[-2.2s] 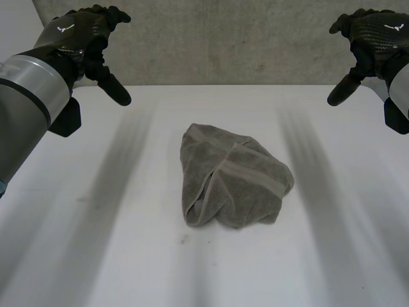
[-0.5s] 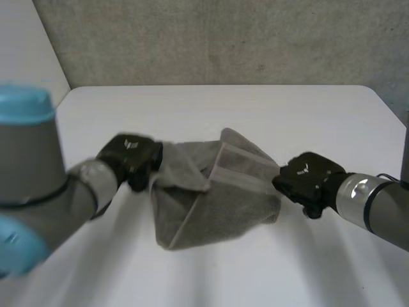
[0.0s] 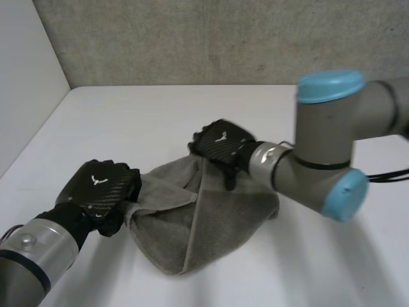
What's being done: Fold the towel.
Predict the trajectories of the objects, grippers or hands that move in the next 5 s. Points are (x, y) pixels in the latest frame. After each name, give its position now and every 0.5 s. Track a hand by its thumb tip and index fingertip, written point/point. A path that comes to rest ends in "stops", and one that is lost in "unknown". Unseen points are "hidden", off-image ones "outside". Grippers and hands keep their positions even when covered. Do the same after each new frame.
gray towel: (202, 209) (185, 168) (177, 157) (169, 146) (187, 156) (218, 123) (213, 90) (219, 172) (220, 171) (221, 165) (226, 152)
left hand: (126, 214)/(135, 197) (96, 119)/(104, 99) (90, 108)/(97, 88) (83, 98)/(90, 76) (103, 117)/(110, 96) (131, 103)/(138, 85) (126, 83)/(129, 65) (127, 171)/(132, 152) (125, 170)/(130, 152) (120, 164)/(125, 145) (97, 134)/(99, 109)
right hand: (230, 187)/(190, 148) (240, 46)/(217, 6) (236, 75)/(218, 40) (232, 103)/(218, 73) (248, 148)/(231, 122) (277, 138)/(253, 112) (282, 125)/(256, 89) (294, 183)/(266, 138) (287, 173)/(265, 141) (286, 157)/(267, 138) (331, 109)/(316, 93)

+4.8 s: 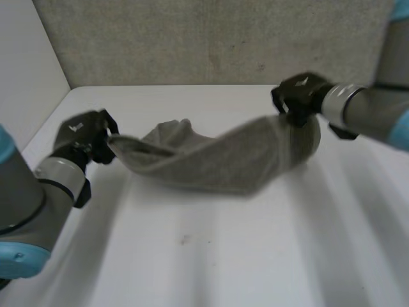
gray towel: (221, 155) (233, 146) (221, 134) (195, 110) (203, 160) (206, 159) (208, 158) (213, 151) (223, 134) (210, 53) (218, 130)
left hand: (112, 154)/(117, 136) (75, 104)/(73, 69) (105, 59)/(109, 40) (97, 126)/(91, 109) (104, 184)/(87, 131) (102, 179)/(97, 135) (101, 173)/(108, 139) (98, 148)/(111, 122) (92, 94)/(103, 71) (87, 49)/(96, 27) (101, 152)/(112, 128)
right hand: (295, 124)/(279, 109) (385, 86)/(370, 69) (334, 48)/(320, 27) (303, 141)/(289, 123) (307, 196)/(289, 173) (312, 192)/(295, 168) (318, 187)/(301, 163) (326, 158)/(309, 134) (337, 90)/(323, 70) (343, 53)/(329, 31) (326, 158)/(309, 134)

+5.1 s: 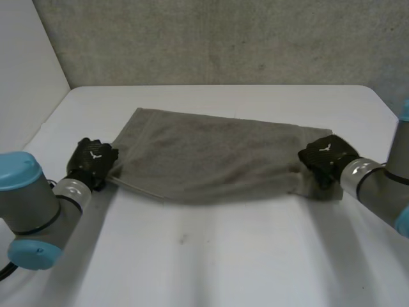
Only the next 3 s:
gray towel: (222, 155) (227, 155) (234, 163) (240, 172) (242, 174) (238, 173) (238, 175)
left hand: (105, 180)/(116, 155) (100, 182)/(110, 155) (107, 166)/(118, 141) (114, 150)/(125, 126) (122, 143)/(132, 120) (117, 145)/(130, 104) (109, 155)/(118, 95)
right hand: (322, 185)/(304, 161) (344, 183)/(327, 157) (350, 176)/(332, 153) (357, 169)/(338, 148) (353, 156)/(335, 136) (350, 144)/(333, 106) (358, 179)/(341, 135)

